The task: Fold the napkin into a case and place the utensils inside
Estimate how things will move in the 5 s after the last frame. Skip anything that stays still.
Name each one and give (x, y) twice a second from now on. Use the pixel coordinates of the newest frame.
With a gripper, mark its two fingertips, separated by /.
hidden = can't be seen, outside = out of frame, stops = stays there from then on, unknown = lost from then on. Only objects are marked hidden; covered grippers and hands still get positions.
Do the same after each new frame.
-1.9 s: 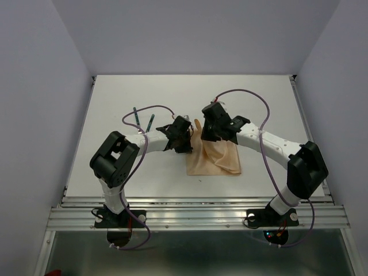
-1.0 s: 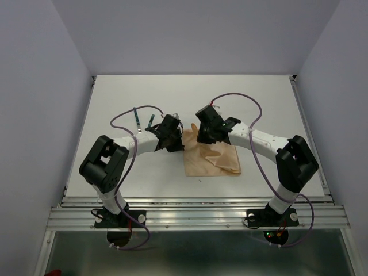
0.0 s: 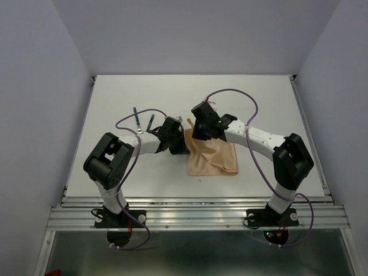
robot's right gripper: (194, 136)/(194, 136) (194, 138)/(194, 138) (196, 134)/(196, 134) (198, 134)/(198, 134) (206, 135)/(206, 135) (202, 138)/(202, 138) (197, 138)/(197, 138) (201, 128)/(215, 131) (210, 146)/(221, 149) (210, 146)/(221, 149) (208, 147)/(217, 149)

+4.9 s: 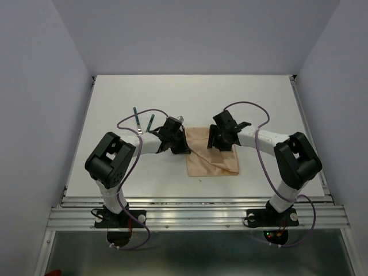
robot's left gripper: (190, 152)/(190, 152) (190, 152)/(190, 152) (190, 152)/(190, 152) (190, 152)/(190, 152) (190, 152)/(190, 152) (190, 151)/(190, 151) (189, 152)/(189, 152) (183, 152)/(189, 151) (175, 139)/(175, 139) (179, 142)/(179, 142) (180, 140)/(180, 140)
robot's right gripper: (208, 147)/(219, 149) (201, 147)/(210, 149) (204, 146)/(215, 148) (208, 145)/(217, 147) (210, 147)/(212, 148) (207, 145)/(207, 145) (200, 154)/(200, 154) (200, 155)/(200, 155) (198, 154)/(198, 154) (194, 158)/(194, 158) (191, 169)/(192, 169)

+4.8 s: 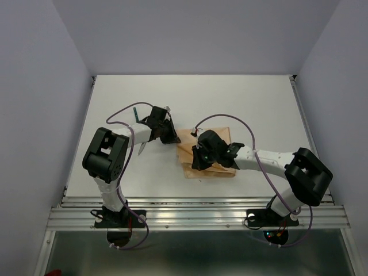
robot's left gripper: (180, 141)/(180, 141) (180, 140)/(180, 140) (180, 140)/(180, 140) (181, 140)/(181, 140) (181, 140)/(181, 140) (181, 140)/(181, 140) (181, 140)/(181, 140) (180, 139)/(180, 139) (180, 136)/(180, 136) (182, 133)/(182, 133) (182, 132)/(182, 132)
robot's right gripper: (192, 167)/(192, 167) (192, 161)/(203, 158) (206, 145)/(215, 147) (205, 146)/(209, 147) (202, 145)/(202, 145) (196, 157)/(196, 157) (195, 160)/(202, 158) (222, 162)/(223, 163) (229, 173)/(230, 173) (231, 143)/(232, 143) (228, 132)/(228, 132)

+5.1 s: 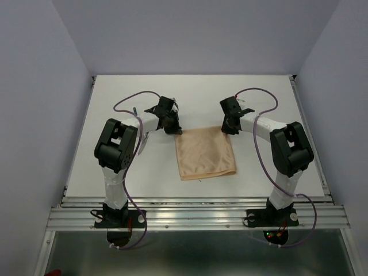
robot's left gripper: (181, 133)/(181, 133) (179, 127)/(179, 127) (178, 132)/(178, 132) (178, 134)/(178, 134) (178, 132)/(178, 132) (179, 131)/(179, 131) (180, 131)/(180, 131) (180, 135)/(180, 135) (181, 131)/(181, 131) (179, 130)/(179, 130) (171, 122)/(171, 122)
robot's right gripper: (227, 132)/(228, 132) (226, 129)/(227, 129) (225, 128)/(225, 128) (227, 124)/(228, 125) (231, 149)/(232, 149) (233, 162)/(233, 163) (231, 162)/(232, 162) (229, 163)/(230, 163) (225, 125)/(226, 125) (226, 128)/(226, 128) (224, 119)/(232, 121)

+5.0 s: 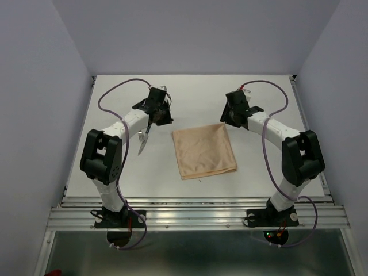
robot's left gripper: (171, 122)/(171, 122) (166, 119)/(167, 119) (151, 121)/(156, 120) (145, 120)/(157, 118) (144, 127)/(154, 125) (142, 124)/(154, 121) (143, 127)/(155, 124) (143, 127)/(155, 124) (144, 127)/(156, 124) stops
robot's right gripper: (224, 119)/(232, 122) (226, 127)/(240, 131) (228, 130)/(242, 136) (227, 131)/(241, 137) (214, 143)/(228, 145) (184, 172)/(191, 167) (180, 174)/(186, 170) (183, 172)/(183, 171) (184, 168)/(184, 168) (182, 172)/(186, 169) (183, 171)/(183, 171)

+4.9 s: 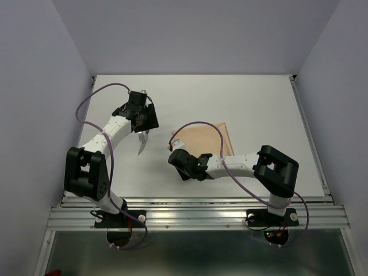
robot's left gripper: (146, 129)/(157, 126) (146, 129)/(158, 126) (146, 130)/(157, 128) (146, 131)/(157, 129) (145, 132)/(156, 130) (145, 135)/(156, 132) (145, 133)/(156, 131) (146, 134)/(158, 132) (147, 134)/(159, 132) (171, 135)/(174, 135) (184, 129)/(184, 129)
robot's right gripper: (183, 171)/(183, 171) (183, 165)/(183, 165) (195, 149)/(195, 149) (204, 136)/(204, 136) (209, 131)/(209, 131) (212, 129)/(212, 129) (216, 130)/(216, 130) (216, 128)/(216, 128) (216, 127)/(217, 127) (219, 116)/(231, 117) (228, 154)/(228, 154)

